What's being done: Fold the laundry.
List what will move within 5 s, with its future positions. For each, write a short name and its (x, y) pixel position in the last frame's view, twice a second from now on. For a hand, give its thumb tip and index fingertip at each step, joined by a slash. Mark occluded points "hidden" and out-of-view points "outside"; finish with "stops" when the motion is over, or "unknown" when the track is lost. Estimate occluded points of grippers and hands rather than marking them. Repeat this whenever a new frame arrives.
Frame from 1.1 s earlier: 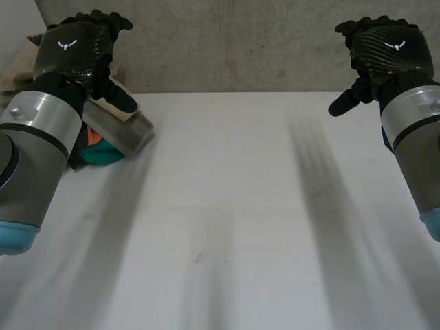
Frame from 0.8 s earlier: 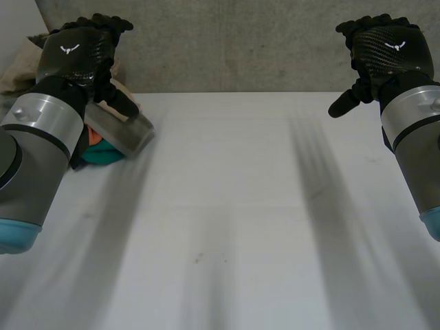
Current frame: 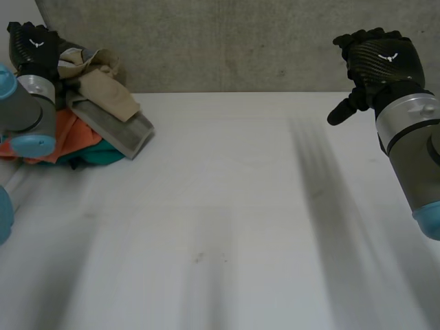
khaki shorts: (72, 77) (72, 77) (72, 77) (73, 78) (74, 79) (75, 80) (85, 83) (193, 91) (254, 181) (250, 190) (250, 186)
gray towel: (86, 118) (86, 118) (86, 118) (86, 118) (86, 118) (86, 118) (86, 119) (80, 130) (93, 149) (96, 153) (96, 153)
left robot hand: (66, 69)/(60, 41) (133, 42)/(133, 13) (166, 93)/(173, 44) (102, 58)/(104, 37) (153, 48)/(156, 12) (174, 96)/(186, 45) (99, 77)/(105, 63) (223, 49)/(232, 25) (278, 176)/(304, 109) (203, 175)/(222, 117) (178, 192)/(189, 171)
right robot hand: (330, 122)/(335, 42) (348, 110)/(355, 29) (353, 109)/(361, 28) (348, 119)/(353, 43) (365, 118)/(372, 41) (382, 119)/(390, 43) (369, 136)/(372, 66) (381, 128)/(387, 58) (384, 149)/(382, 82) (347, 202)/(331, 152) (323, 229)/(312, 204)

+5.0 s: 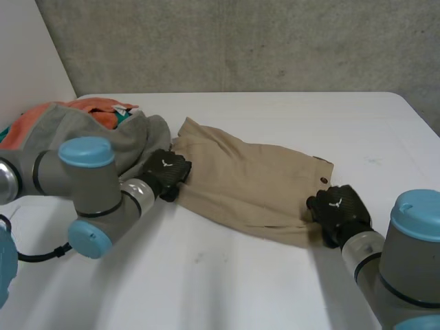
khaki shorts: (250, 186) (265, 146) (268, 65) (258, 140) (274, 197) (279, 218) (279, 217) (277, 219) (275, 220) (275, 220) (282, 199)
left robot hand: (176, 194)/(186, 175) (164, 114)/(177, 93) outside (188, 128)/(197, 107) (187, 245)/(209, 208) (185, 232)/(207, 196) (183, 201)/(200, 171) (178, 201)/(193, 174) (175, 213)/(189, 187) (179, 272)/(195, 241) (192, 217)/(208, 170)
right robot hand: (321, 231)/(310, 208) (403, 129)/(385, 112) outside (341, 129)/(330, 111) (367, 245)/(344, 220) (384, 267)/(357, 239) (382, 261)/(354, 231) (379, 263)/(350, 234) (376, 264)/(347, 235) (373, 256)/(349, 228) (366, 203)/(353, 177)

